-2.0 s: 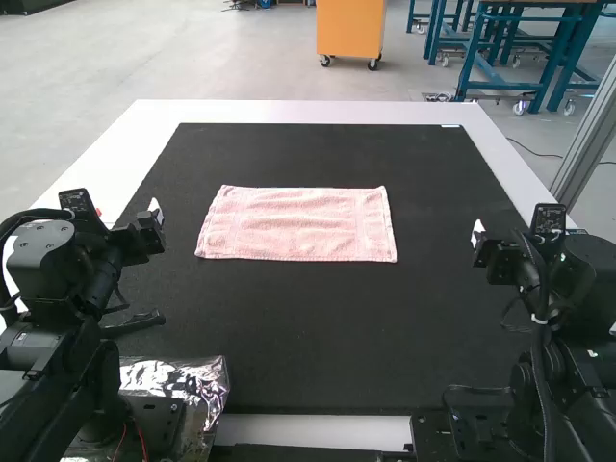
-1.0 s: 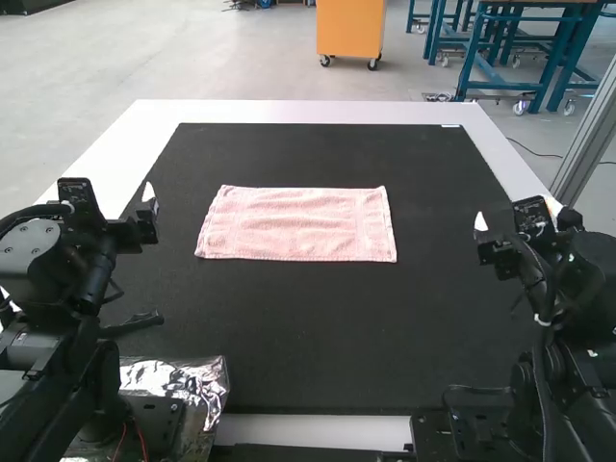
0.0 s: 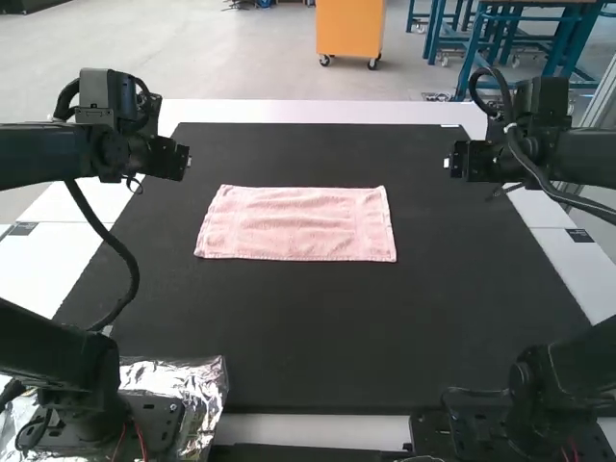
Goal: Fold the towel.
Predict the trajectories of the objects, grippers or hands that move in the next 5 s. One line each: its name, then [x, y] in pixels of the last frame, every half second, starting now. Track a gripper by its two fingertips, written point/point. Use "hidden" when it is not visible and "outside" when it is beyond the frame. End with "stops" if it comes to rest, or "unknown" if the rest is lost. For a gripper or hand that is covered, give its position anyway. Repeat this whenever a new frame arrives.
pink towel: [297, 223] [297, 223] [297, 223] [297, 223] [297, 223] [298, 222] [296, 221] [290, 218] [288, 225] [288, 235] [288, 239]
robot's left gripper: [135, 152]/[184, 160] [170, 195]/[209, 194] [183, 202]/[219, 200] [185, 195]/[220, 195] [199, 202]/[231, 202] [223, 202]/[224, 202] [223, 201]/[223, 201] [207, 184]/[207, 184] [199, 199]/[199, 199] [195, 226]/[195, 226] [169, 246]/[209, 249]
robot's right gripper: [447, 161]/[491, 156] [393, 185]/[428, 180] [384, 196]/[416, 191] [372, 196]/[403, 191] [371, 202]/[401, 197] [385, 202]/[385, 202] [384, 201]/[384, 201] [383, 180]/[383, 180] [387, 194]/[387, 194] [389, 227]/[389, 227] [377, 233]/[408, 230]

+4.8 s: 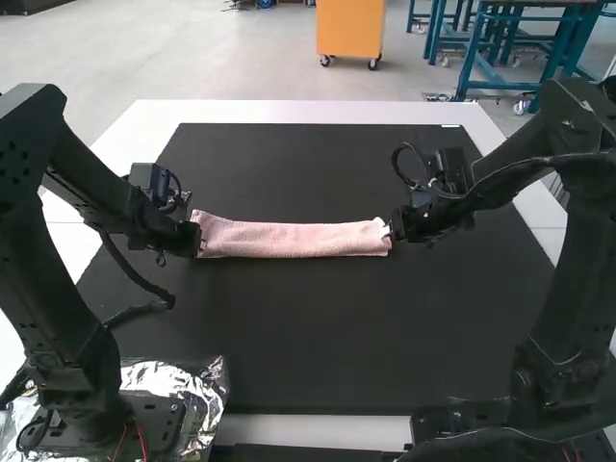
pink towel: [289, 239] [288, 239] [289, 238] [290, 238] [285, 231] [268, 229] [260, 231] [256, 233] [251, 235] stops
robot's left gripper: [183, 244]/[201, 246] [164, 220]/[205, 220] [151, 216]/[193, 213] [146, 217]/[188, 213] [140, 203]/[183, 199] [126, 201]/[170, 195] [114, 209]/[158, 203] [114, 211]/[158, 206] [119, 209]/[163, 204] [120, 205]/[164, 200] [120, 204]/[164, 199]
robot's right gripper: [382, 232]/[399, 230] [374, 220]/[405, 217] [368, 229]/[398, 227] [378, 233]/[378, 232] [359, 195]/[360, 195] [283, 206]/[283, 206] [232, 219]/[232, 219] [199, 215]/[228, 210] [230, 159]/[231, 159] [235, 196]/[236, 196] [232, 216]/[232, 216]

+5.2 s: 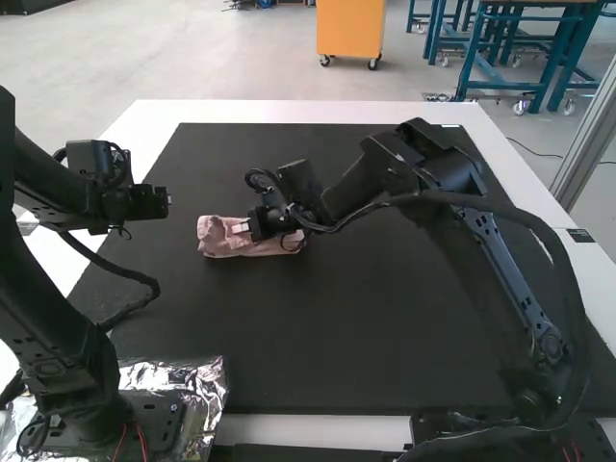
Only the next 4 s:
robot's left gripper: [120, 204]/[164, 199] [120, 205]/[164, 200] [134, 173]/[179, 169] [138, 126]/[189, 127] [49, 43]/[124, 47] [16, 83]/[96, 86] [60, 122]/[134, 129] [83, 197]/[144, 191] [93, 215]/[150, 206]
robot's right gripper: [234, 225]/[234, 225] [228, 232]/[228, 232] [231, 156]/[259, 155] [359, 41]/[394, 49] [530, 2]/[599, 5] [585, 69]/outside [543, 127]/outside [499, 217]/[556, 226] [499, 216]/[556, 227]

